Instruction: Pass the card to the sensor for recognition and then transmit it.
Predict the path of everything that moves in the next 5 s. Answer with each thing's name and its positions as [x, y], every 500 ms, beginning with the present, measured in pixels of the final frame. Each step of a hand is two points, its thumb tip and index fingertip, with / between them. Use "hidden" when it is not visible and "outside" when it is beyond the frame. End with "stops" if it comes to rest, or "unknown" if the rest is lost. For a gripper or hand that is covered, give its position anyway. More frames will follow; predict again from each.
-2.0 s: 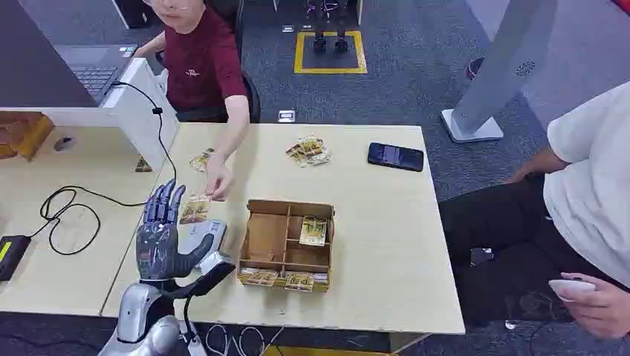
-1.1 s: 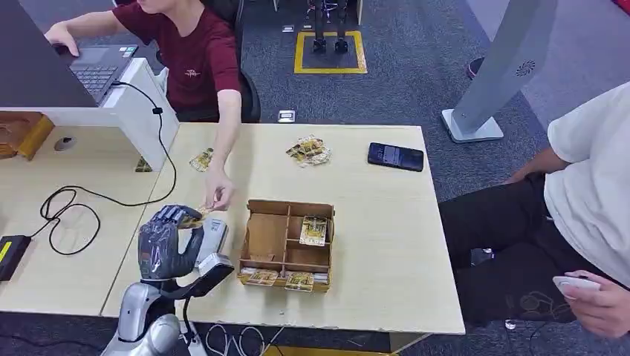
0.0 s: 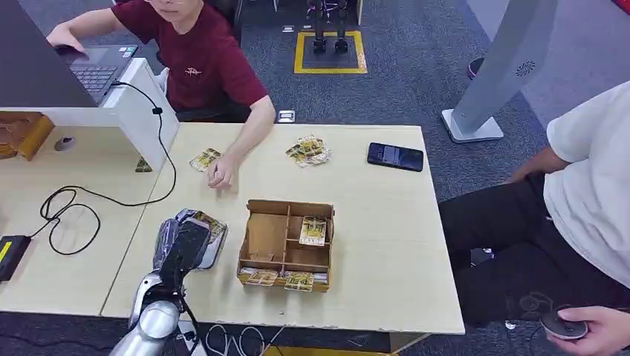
yellow picture card: [201, 223] [191, 236] [189, 243] [182, 244] [175, 243] [179, 239] [175, 220] [164, 197] [175, 186] [186, 175] [193, 167]
white and black handheld controller: [564, 325] [556, 340] [546, 343] [538, 350] [543, 347] [577, 326] [594, 294] [558, 276] [552, 273] [546, 270] hidden
five-fingered robot hand: [202, 227]/[193, 213] [189, 236]/[179, 222] [186, 241]/[175, 226] [182, 242]/[171, 230] [178, 243]/[167, 235] [180, 236]/[168, 231] [173, 216]/[161, 212] [163, 195]/[150, 186] [177, 186]/[164, 168] [190, 178]/[178, 150] [217, 204]/[206, 162]
right hand of person in red: [209, 179]/[211, 186] [206, 173]/[208, 180] [205, 174]/[206, 181] [195, 169]/[191, 180] [191, 165]/[188, 180] [191, 164]/[188, 180] [195, 165]/[192, 178] [201, 167]/[198, 176] stops
right hand of person in white: [559, 314]/[546, 336] [550, 330]/[541, 354] [540, 336]/[543, 355] [529, 343]/[539, 355] [535, 340]/[537, 354] [577, 315]/[560, 332] [593, 286]/[574, 296] [546, 276]/[540, 286] [540, 267]/[534, 280] [534, 258]/[529, 275] [552, 240]/[548, 258]

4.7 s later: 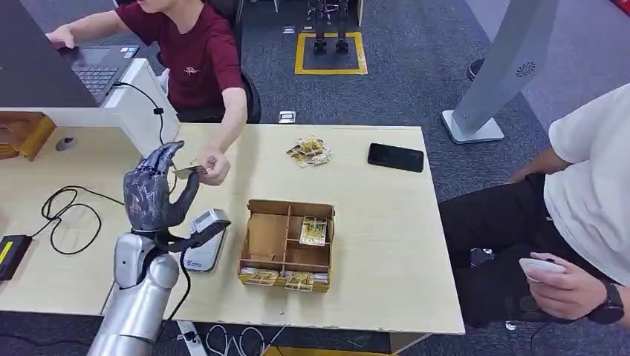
yellow picture card: [191, 171] [194, 164] [197, 157] [198, 157] stops
yellow picture card: [262, 277] [262, 277] [262, 277] [262, 277] [262, 277] [262, 277] [262, 277] [262, 277] [263, 276] [261, 267] [245, 227]
white and black handheld controller: [543, 268] hidden hidden hidden [570, 228] [562, 232] [557, 238] [557, 241] [580, 231] [600, 221] [585, 227]
five-fingered robot hand: [196, 174]/[183, 143] [232, 224]/[222, 175] [267, 273]/[261, 207] [280, 300]/[281, 242] [278, 306]/[286, 255] [274, 304]/[284, 254] [272, 301]/[282, 252] [270, 290]/[278, 252] [268, 282]/[273, 260] [263, 269]/[267, 260] [250, 229]/[253, 220]
right hand of person in white: [532, 255]/[527, 272] [566, 230]/[562, 248] [600, 206]/[598, 223] [580, 211]/[582, 228] [555, 222]/[559, 239] [543, 229]/[549, 246] [538, 234]/[545, 251] [540, 242]/[545, 255] [563, 231]/[565, 244] [582, 221]/[582, 234] [571, 230]/[569, 242]

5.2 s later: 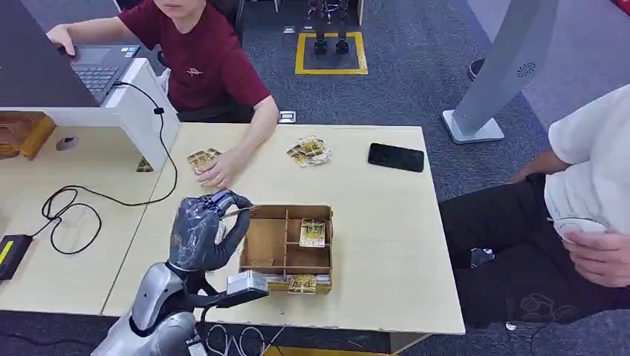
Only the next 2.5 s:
yellow picture card: [238, 210] [219, 179] [205, 159] [195, 151] [193, 159] [194, 157]
white and black handheld controller: [580, 229] [564, 244] [555, 253] hidden hidden hidden
five-fingered robot hand: [245, 212]/[248, 204] [223, 182]/[224, 172] [205, 168]/[193, 142] [166, 180]/[126, 131] [47, 224]/[22, 237] outside
right hand of person in red: [198, 171]/[197, 180] [210, 164]/[209, 173] [216, 157]/[215, 165] [199, 149]/[201, 156] [192, 157]/[188, 167] [192, 148]/[180, 166]
right hand of person in white: [567, 234]/[564, 245] [552, 249]/[550, 258] [542, 258]/[542, 267] outside outside outside

